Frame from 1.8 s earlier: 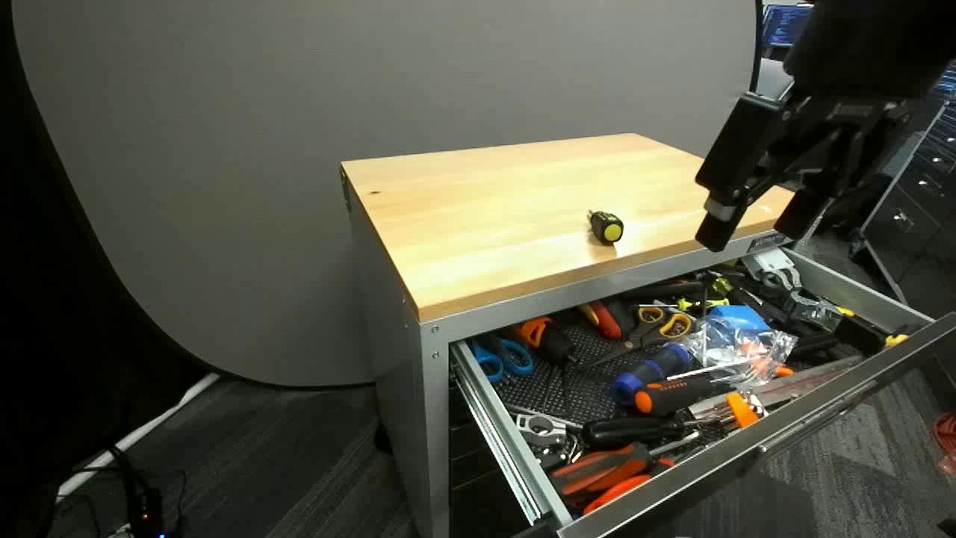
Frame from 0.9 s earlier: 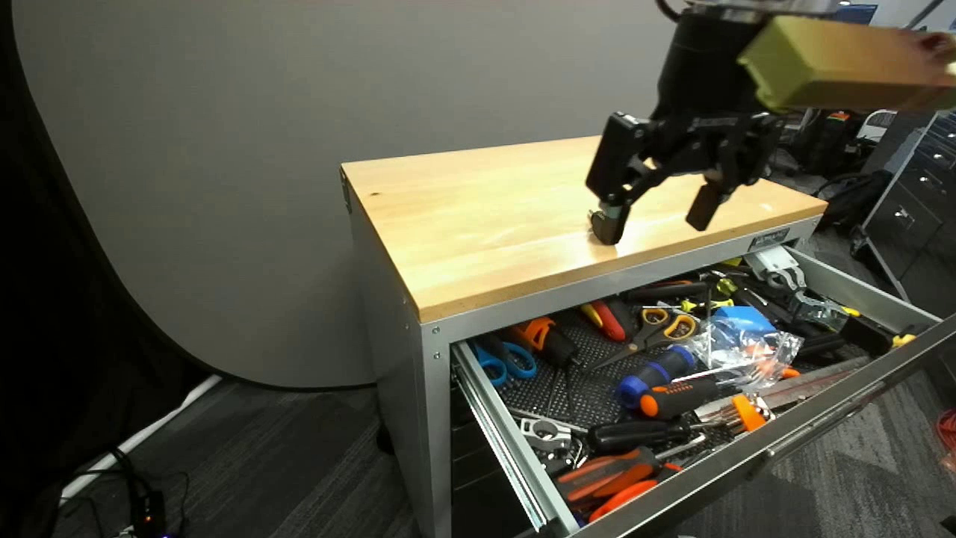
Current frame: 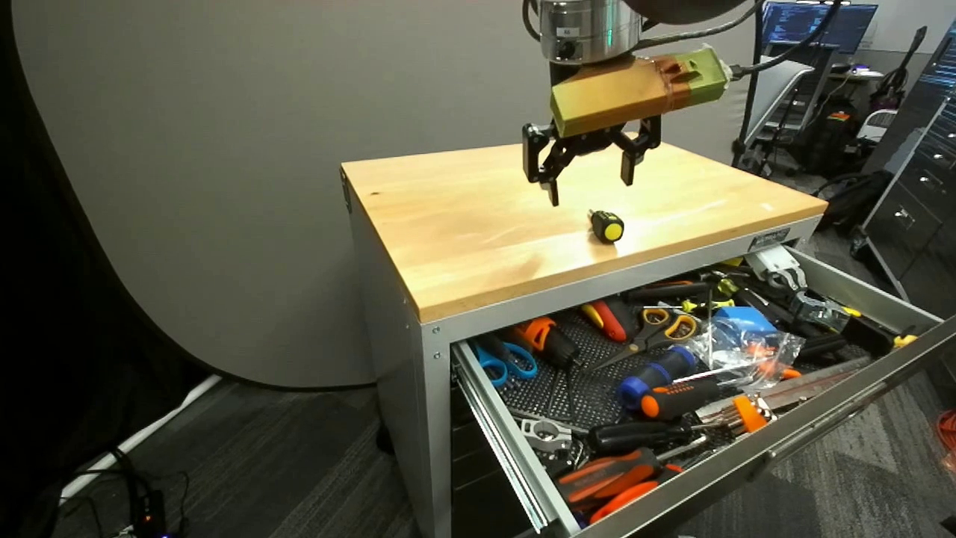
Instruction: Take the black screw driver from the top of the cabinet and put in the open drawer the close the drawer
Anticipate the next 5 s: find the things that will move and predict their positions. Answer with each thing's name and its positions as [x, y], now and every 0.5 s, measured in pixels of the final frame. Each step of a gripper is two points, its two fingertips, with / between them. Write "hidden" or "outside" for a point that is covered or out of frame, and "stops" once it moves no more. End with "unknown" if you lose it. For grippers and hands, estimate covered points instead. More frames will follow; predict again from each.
black and yellow stubby screwdriver: [605, 226] [605, 226] [609, 227] [613, 228] [630, 232] [693, 245] [730, 290] [748, 352] [754, 375] stops
gripper: [623, 186]/[556, 205] [621, 218]/[560, 236] [616, 230]/[584, 239] [637, 235]/[600, 243] [639, 237]/[612, 243] [707, 246]/[676, 252] [767, 279]/[721, 289] [790, 279]/[710, 298] [851, 296]/[773, 316] [842, 303]/[769, 320] [875, 274]/[806, 292]

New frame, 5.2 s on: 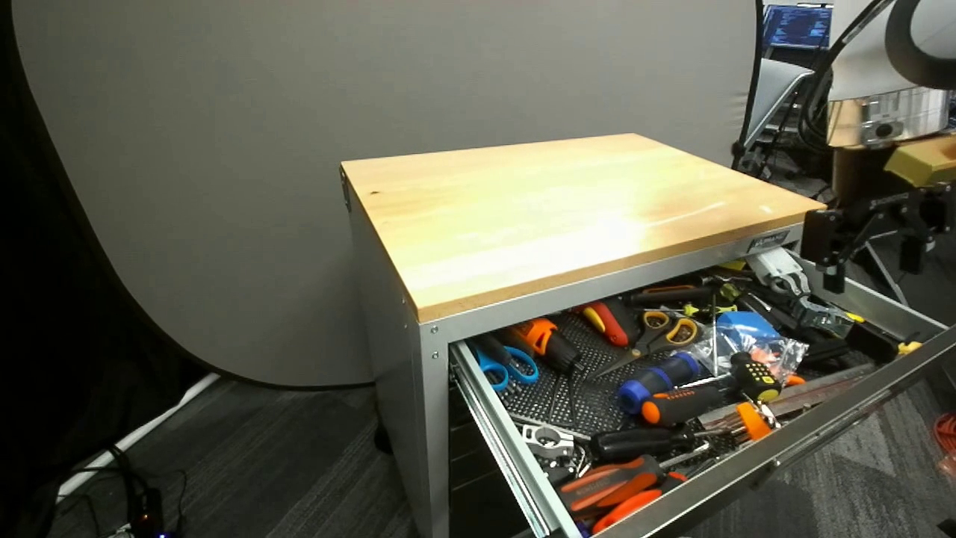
black and yellow stubby screwdriver: [754, 377] [755, 377] [759, 380] [764, 385] [770, 389] [755, 379] [734, 362] [702, 336] [678, 317] [675, 315] [658, 303]
metal tool drawer: [683, 374] [683, 374] [687, 377] [692, 381] [697, 386] [685, 376] [667, 360] [642, 339] [623, 323] [621, 321] [609, 311]
gripper: [909, 272]/[837, 290] outside/[923, 319] outside outside outside outside [944, 345]/[943, 345] [879, 317]/[878, 316] [842, 319]/[841, 319] [838, 321]/[837, 321] [814, 317]/[813, 317]

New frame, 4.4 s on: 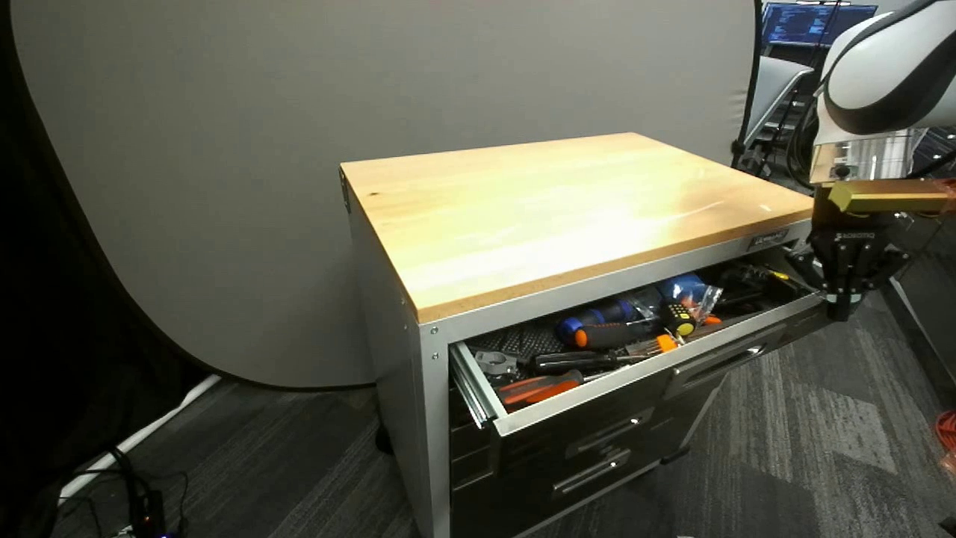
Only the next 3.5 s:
black and yellow stubby screwdriver: [678, 317] [662, 306] [645, 294] [632, 285] hidden hidden hidden hidden
metal tool drawer: [623, 323] [612, 313] [601, 304] [591, 295] stops
gripper: [838, 321]/[837, 321] [822, 318]/[821, 318] [762, 320]/[762, 320] [732, 312]/[731, 312] [716, 310]/[715, 310] [700, 280]/[699, 280] [718, 285]/[708, 281] [813, 254]/[764, 253]

